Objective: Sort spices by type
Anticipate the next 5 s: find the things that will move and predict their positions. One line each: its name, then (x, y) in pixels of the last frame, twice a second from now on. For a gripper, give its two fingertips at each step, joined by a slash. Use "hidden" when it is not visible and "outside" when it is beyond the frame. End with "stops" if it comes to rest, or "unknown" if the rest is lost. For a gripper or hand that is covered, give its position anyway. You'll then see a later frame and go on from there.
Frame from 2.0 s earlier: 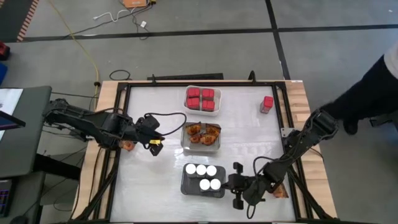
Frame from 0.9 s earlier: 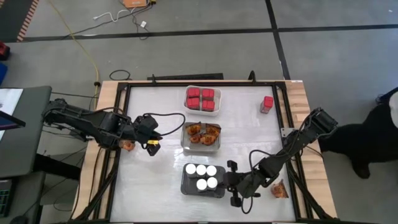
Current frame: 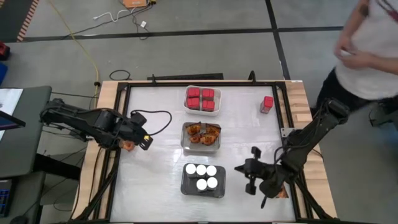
orange spice packet: (127, 144) (127, 144) (127, 145) (127, 145) (127, 145) (154, 138) (180, 131) (200, 142) hidden hidden hidden
robot's left gripper: (146, 133)/(149, 134) (142, 131)/(148, 136) (129, 124)/(137, 128) (121, 129)/(130, 133) (120, 141)/(124, 143) (137, 135)/(137, 135) (172, 126)/(172, 126) (196, 138)/(196, 138) (195, 141)/(195, 141) (190, 139)/(190, 139) (189, 143)/(189, 143)

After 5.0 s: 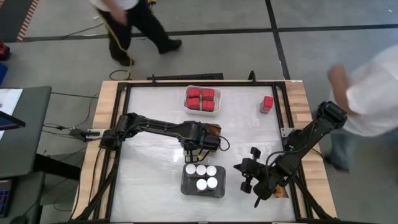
robot's left gripper: (189, 143)/(189, 143) (188, 141)/(188, 143) (187, 135)/(187, 140) (164, 124)/(166, 130) (157, 139)/(156, 145) (150, 140)/(150, 145) (152, 133)/(152, 137) (156, 131)/(156, 136) stops
robot's right gripper: (234, 167)/(234, 166) (234, 167)/(234, 166) (234, 167)/(234, 167) (224, 161)/(224, 161) (211, 140)/(215, 135) (207, 128)/(215, 124) (210, 116)/(220, 110) (218, 104)/(231, 100) (251, 98)/(265, 98) (262, 98)/(277, 100) (261, 103)/(274, 106)

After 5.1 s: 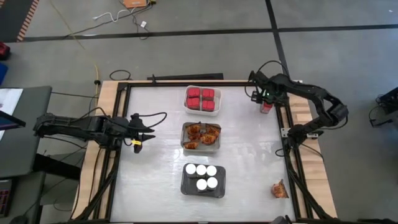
red-capped spice jar: (266, 105) (261, 104) (247, 101) (233, 99) (220, 96) (216, 95) (213, 95) (211, 95) (213, 97) (214, 98) (216, 100)
robot's right gripper: (262, 104)/(274, 106) (257, 104)/(266, 105) (231, 91)/(240, 91) (217, 93)/(226, 92) (215, 96)/(224, 95) (212, 96)/(221, 96) (207, 96)/(215, 96) (209, 94)/(218, 94) (210, 96)/(218, 96) (211, 97)/(220, 98) (214, 99)/(222, 100)

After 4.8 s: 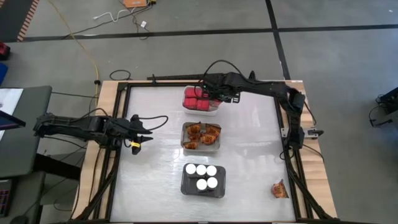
robot's right gripper: (214, 98)/(223, 99) (211, 100)/(221, 102) (208, 98)/(221, 98) (213, 93)/(214, 93) (215, 95)/(215, 95) (213, 103)/(213, 103) (220, 100)/(221, 100) (238, 124)/(241, 123) (247, 159)/(259, 156) (266, 180)/(281, 177) (277, 187)/(291, 184)

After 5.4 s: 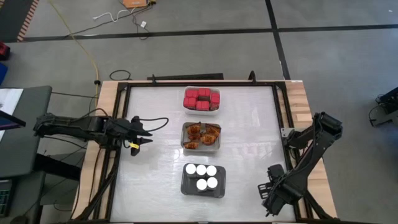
orange spice packet: hidden hidden (244, 157) (209, 134) (202, 139) (204, 145) (202, 144) (201, 142) (201, 141) hidden hidden
robot's right gripper: (275, 189)/(287, 186) (282, 188)/(282, 188) (254, 158)/(254, 158) (218, 132)/(218, 132) (211, 135)/(211, 135) (212, 146)/(212, 146) (213, 144)/(213, 144) (212, 137)/(212, 136) (213, 140)/(213, 139) (211, 140)/(211, 140) (209, 146)/(209, 146)

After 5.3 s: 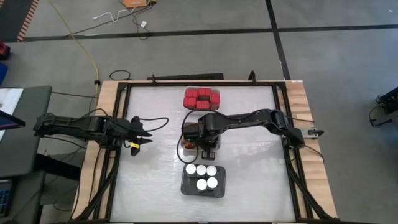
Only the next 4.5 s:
robot's left gripper: (152, 136)/(153, 140) (152, 136)/(153, 141) (152, 136)/(153, 141) (152, 136)/(153, 140) (159, 132)/(159, 137) (166, 130)/(166, 135) (160, 133)/(160, 138) (157, 134)/(156, 139) stops
robot's right gripper: (210, 145)/(210, 143) (211, 146)/(211, 144) (208, 147)/(209, 141) (209, 141)/(211, 132) (228, 136)/(231, 126) (234, 134)/(236, 126) (241, 128)/(242, 119) (244, 127)/(245, 119) (247, 130)/(248, 123) (249, 137)/(248, 128)

